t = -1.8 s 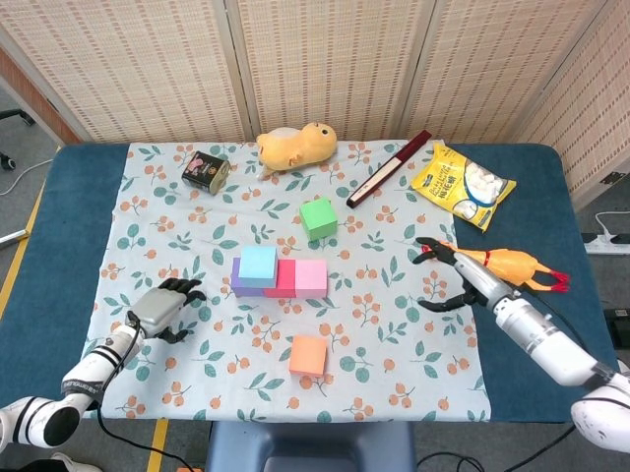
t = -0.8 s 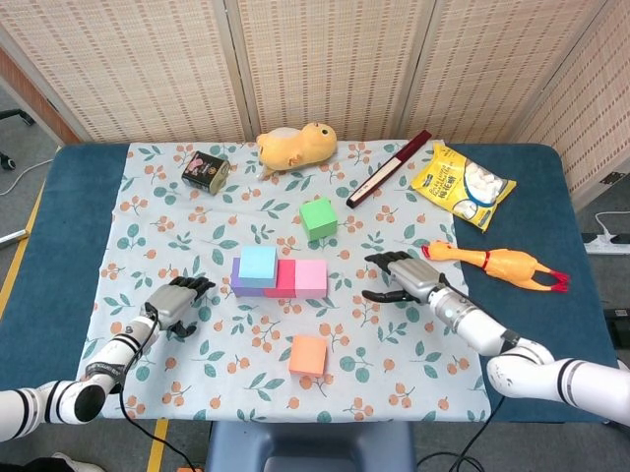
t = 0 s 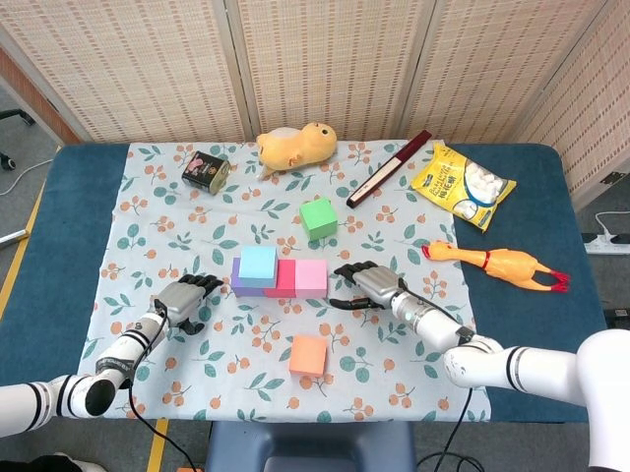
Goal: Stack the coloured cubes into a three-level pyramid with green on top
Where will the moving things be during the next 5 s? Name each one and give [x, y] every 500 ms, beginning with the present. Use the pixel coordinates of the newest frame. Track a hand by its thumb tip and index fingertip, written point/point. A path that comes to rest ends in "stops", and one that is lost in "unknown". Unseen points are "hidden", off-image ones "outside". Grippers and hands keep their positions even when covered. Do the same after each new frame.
left robot hand: [204, 325]/[223, 282] [208, 324]/[228, 282] [212, 323]/[228, 282] [216, 322]/[231, 283] [217, 321]/[232, 282] [220, 320]/[234, 283] [220, 320]/[235, 283] [200, 314]/[215, 271] [156, 293]/[160, 250] [158, 290]/[160, 244] [208, 285]/[219, 232]
right robot hand: [330, 301]/[334, 271] [324, 300]/[328, 271] [319, 300]/[324, 271] [321, 299]/[326, 270] [322, 298]/[327, 271] [323, 299]/[329, 272] [325, 299]/[330, 272] [346, 289]/[349, 260] [407, 284]/[412, 234] [449, 292]/[458, 233] [470, 298]/[482, 237]

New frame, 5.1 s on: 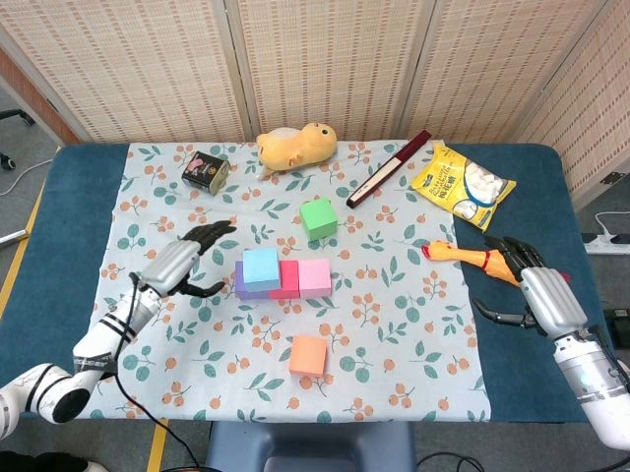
left robot hand: [223, 283]/[236, 228] [257, 296]/[278, 243] [263, 291]/[283, 243] [262, 287]/[282, 244] [260, 288]/[280, 245] [255, 287]/[276, 244] [256, 288]/[276, 245] [257, 287]/[276, 239] [258, 289]/[277, 239] [260, 288]/[278, 239] [263, 285]/[280, 240]

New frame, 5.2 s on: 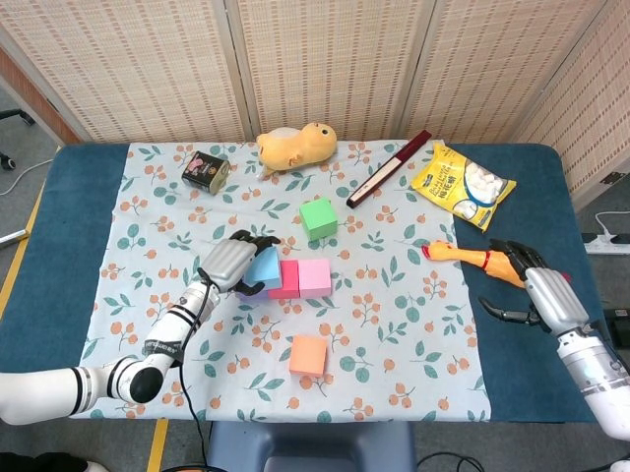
left robot hand: [264, 284]/[281, 241] [264, 283]/[281, 242] [258, 282]/[277, 245] [258, 284]/[278, 247] [261, 285]/[280, 249] [258, 285]/[279, 246] [246, 281]/[265, 228] [156, 285]/[156, 229] [140, 311]/[140, 256] [143, 320]/[145, 264] [148, 322]/[151, 266]
right robot hand: [479, 297]/[490, 243] [481, 297]/[492, 242] [478, 296]/[490, 242] [476, 297]/[488, 242] [476, 296]/[488, 241] [478, 296]/[491, 241] [478, 298]/[490, 242] [434, 345]/[424, 285] [372, 374]/[350, 313] [331, 378]/[305, 319] [317, 377]/[292, 326]

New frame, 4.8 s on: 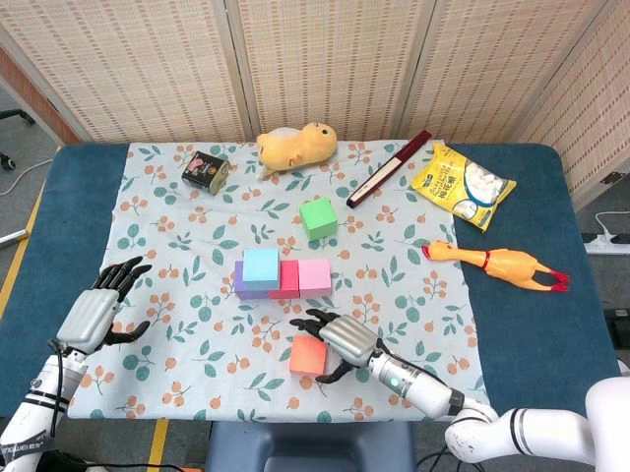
orange cube: [308, 356] [312, 353] [335, 296] [336, 266] [320, 271] [314, 267] [314, 265] [314, 265] [309, 261] [301, 266] [298, 268]
right robot hand: [316, 379]/[290, 322] [318, 375]/[293, 332] [343, 318]/[318, 273] [343, 287]/[316, 245] [329, 290]/[296, 245] [322, 286]/[285, 231] [327, 285]/[290, 232] [331, 280]/[297, 226] [324, 276]/[296, 232] [317, 282]/[288, 239] [314, 284]/[284, 240]

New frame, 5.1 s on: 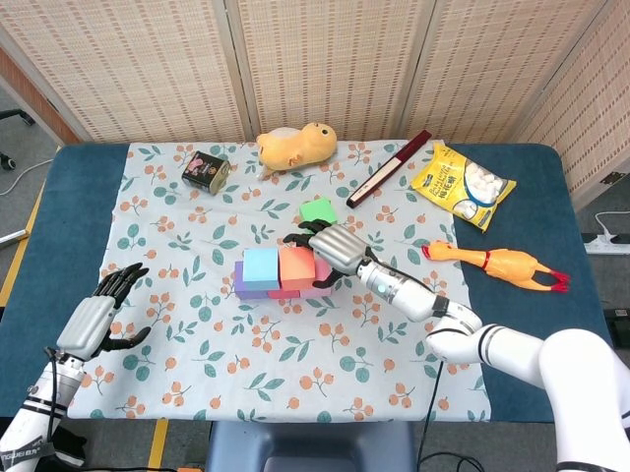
left robot hand: [150, 327]/[149, 269] [150, 329]/[149, 270] [151, 330]/[151, 271] [150, 330]/[150, 272] [150, 331]/[150, 272] [150, 331]/[150, 272] [149, 331]/[149, 272] [145, 329]/[143, 271] [129, 323]/[122, 266] [124, 328]/[116, 271] [123, 331]/[114, 274]
right robot hand: [313, 284]/[283, 240] [312, 284]/[282, 239] [312, 282]/[281, 236] [309, 283]/[280, 236] [309, 283]/[279, 234] [309, 284]/[279, 232] [312, 285]/[281, 233] [331, 273]/[300, 223] [362, 232]/[341, 196] [339, 223]/[318, 199] [341, 230]/[321, 207]

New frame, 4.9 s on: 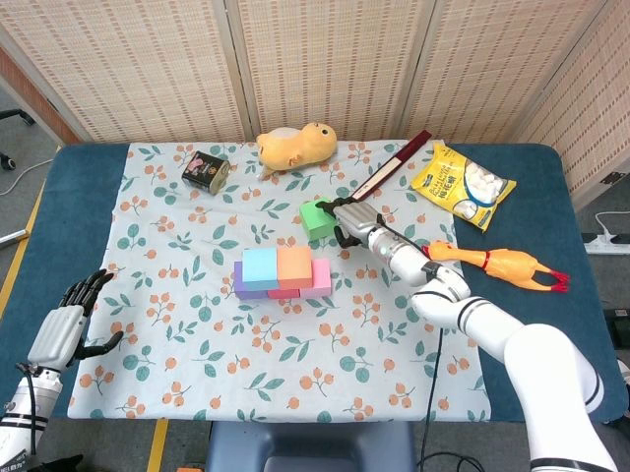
green cube: [319, 218] [333, 222] [343, 240] [345, 244] [345, 244] [344, 242] [338, 236] [319, 242] [288, 253] [274, 254] [269, 255]
right robot hand: [336, 227]/[316, 205] [363, 241]/[342, 218] [395, 256]/[374, 219] [374, 264]/[353, 209] [353, 260]/[335, 208] [348, 255]/[337, 219] [345, 252]/[328, 212] [326, 260]/[306, 218] [295, 270]/[276, 227] [280, 271]/[264, 228] [276, 271]/[260, 229]

